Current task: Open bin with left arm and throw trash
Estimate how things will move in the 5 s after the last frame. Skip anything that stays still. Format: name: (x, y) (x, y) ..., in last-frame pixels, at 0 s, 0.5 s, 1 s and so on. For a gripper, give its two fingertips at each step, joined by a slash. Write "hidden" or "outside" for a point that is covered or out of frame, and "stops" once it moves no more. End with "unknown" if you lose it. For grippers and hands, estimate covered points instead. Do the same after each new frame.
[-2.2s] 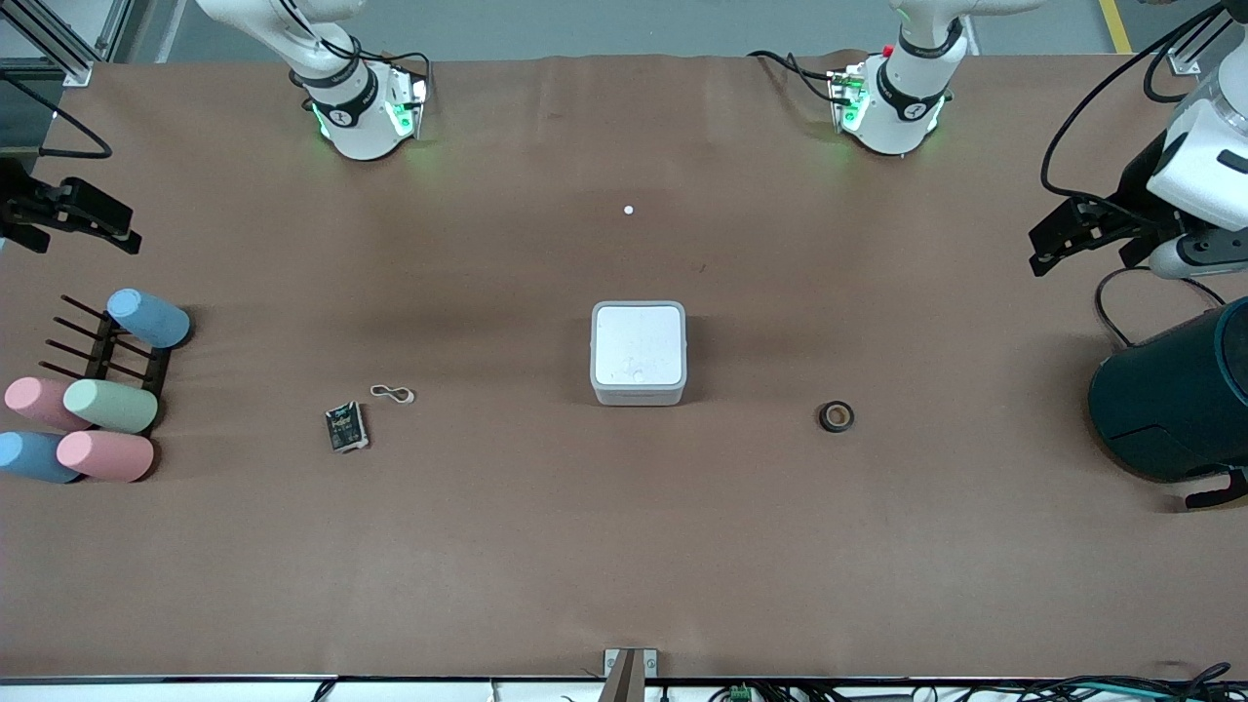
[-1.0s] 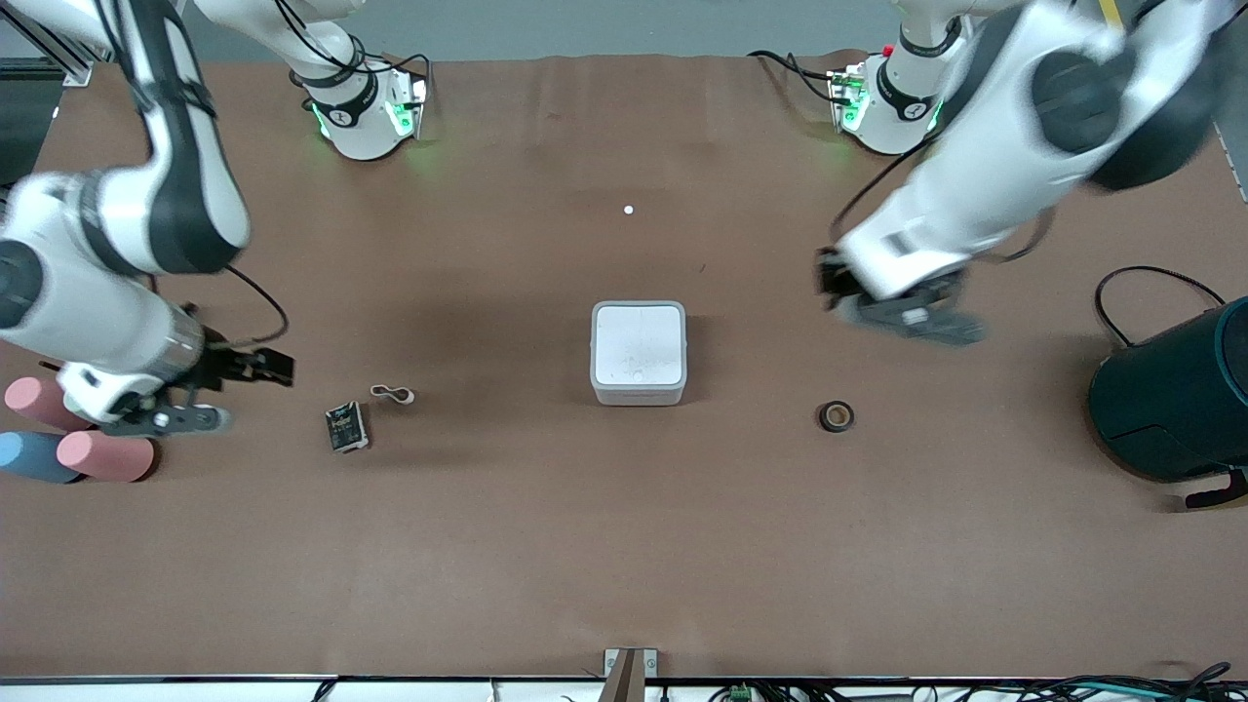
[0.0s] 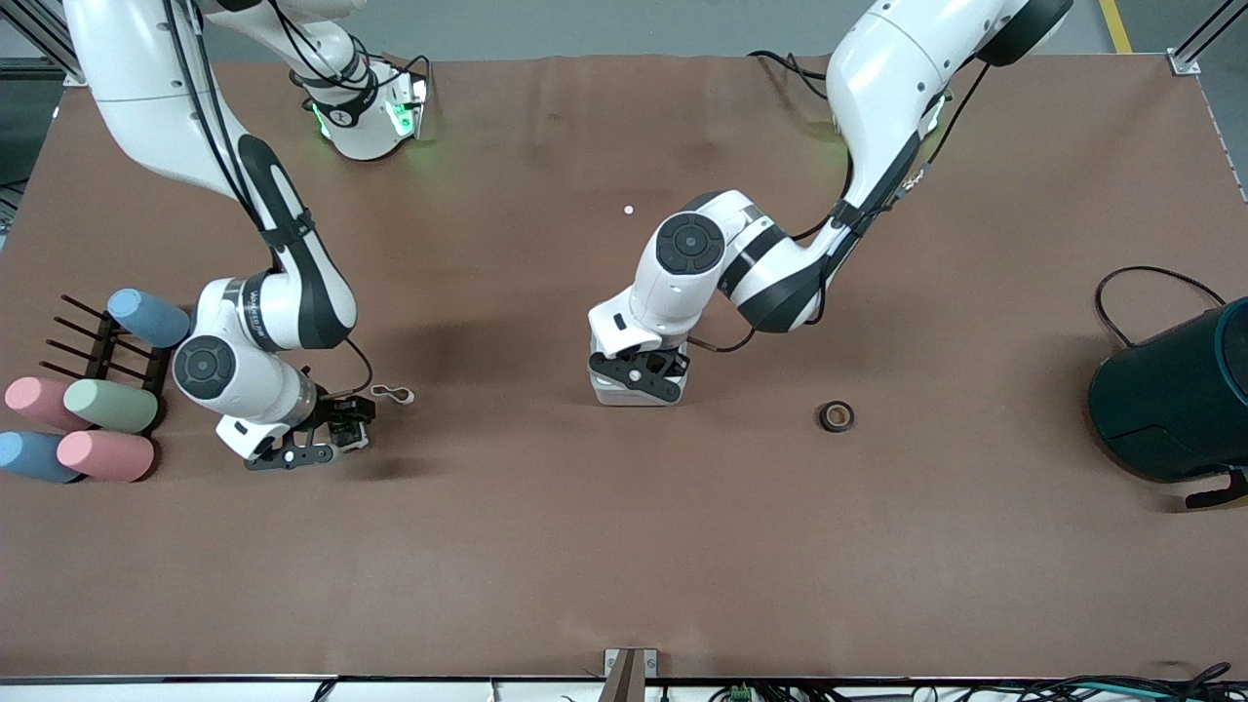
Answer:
small black packet: (347, 427) (347, 427) (347, 427) (357, 423) (404, 408) (485, 385) (566, 361) (632, 342) stops
robot's left gripper: (636, 371)/(637, 371) (632, 375)/(633, 375) (744, 385)/(745, 386) (836, 410)/(854, 421) (807, 398)/(852, 428) (829, 399)/(874, 428) (817, 396)/(861, 424) (821, 404)/(848, 421) (817, 407)/(841, 423) (777, 391)/(806, 404) (712, 362)/(741, 372)
robot's right gripper: (312, 425)/(364, 419) (321, 429)/(370, 423) (343, 429)/(363, 426) (348, 428)/(365, 425) (415, 394)/(436, 392) (520, 362)/(542, 361) (573, 357)/(594, 357) (606, 348)/(626, 348) (614, 346)/(632, 346) (616, 343)/(647, 342) (603, 341)/(659, 340)

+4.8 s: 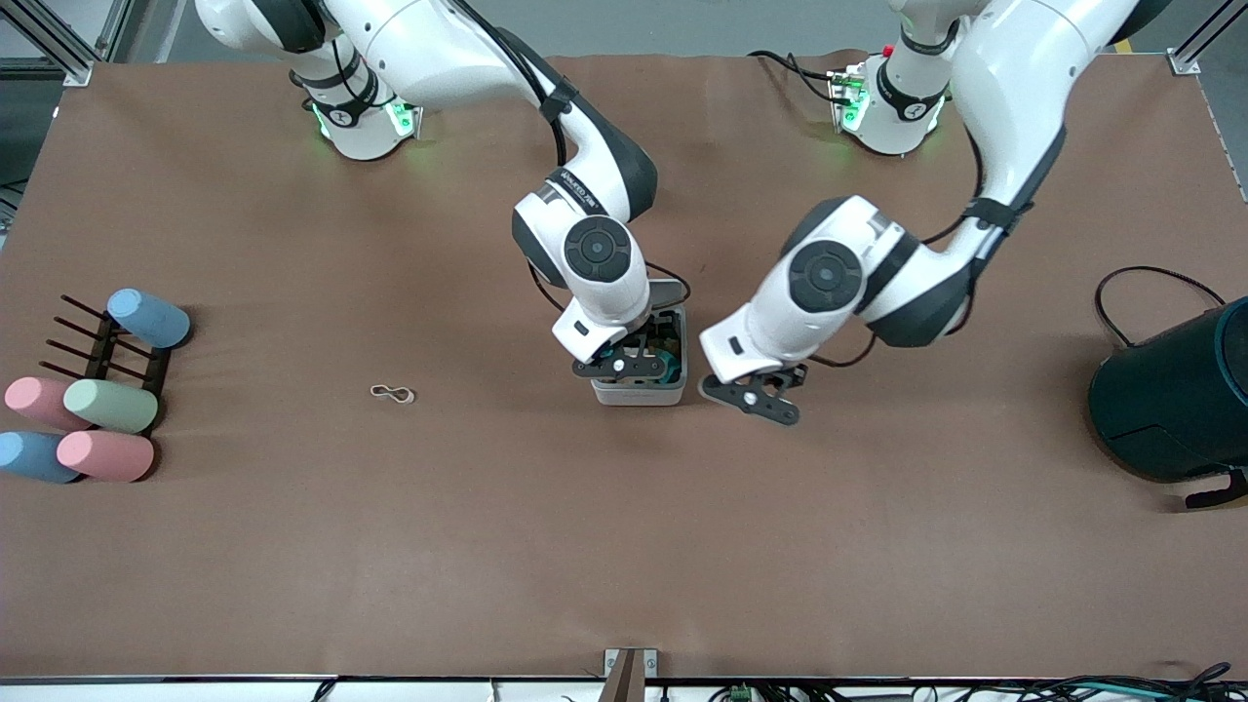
twisted white band: (392, 394) (392, 394) hidden (392, 394) (392, 394) (392, 394) (392, 394) (392, 393) (392, 392) (417, 377) hidden
robot's left gripper: (725, 369)/(755, 380) (710, 361)/(740, 372) (674, 340)/(702, 350) (665, 342)/(693, 350) (661, 340)/(689, 348) (653, 340)/(704, 352) (742, 384)/(805, 386) (936, 404)/(1002, 388) (1001, 349)/(1073, 336) (1054, 274)/(1134, 262) (1074, 281)/(1154, 270)
robot's right gripper: (606, 341)/(659, 340) (585, 343)/(642, 342) (513, 374)/(572, 370) (360, 423)/(418, 409) (321, 417)/(374, 399) (349, 419)/(395, 401) (363, 412)/(402, 395) (390, 401)/(394, 399) (390, 393)/(393, 391) (416, 378)/(419, 377) (549, 336)/(553, 336)

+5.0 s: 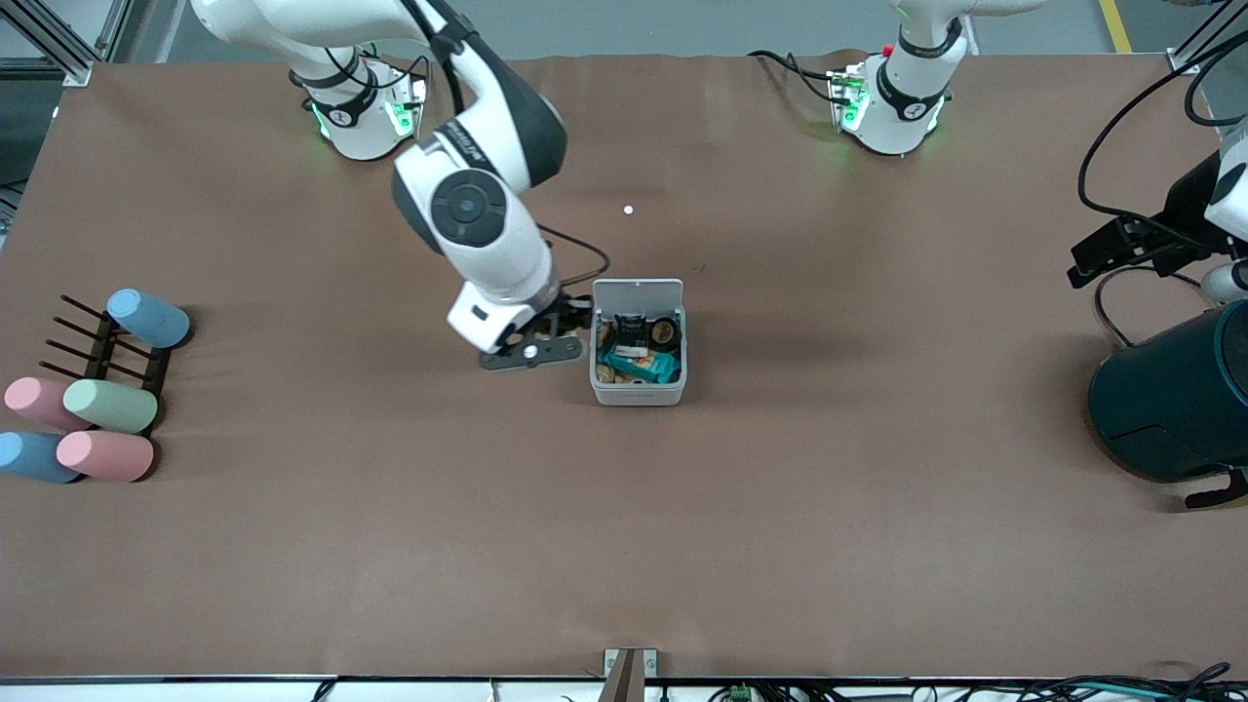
robot's right gripper: (553, 335)/(557, 335) (613, 333)/(617, 332) (625, 329)/(642, 326) (607, 334)/(653, 326) (602, 338)/(651, 330) (588, 345)/(644, 336) (579, 358)/(635, 350) (566, 366)/(622, 359) (550, 352)/(608, 346) (418, 339)/(485, 331) (212, 285)/(289, 276)

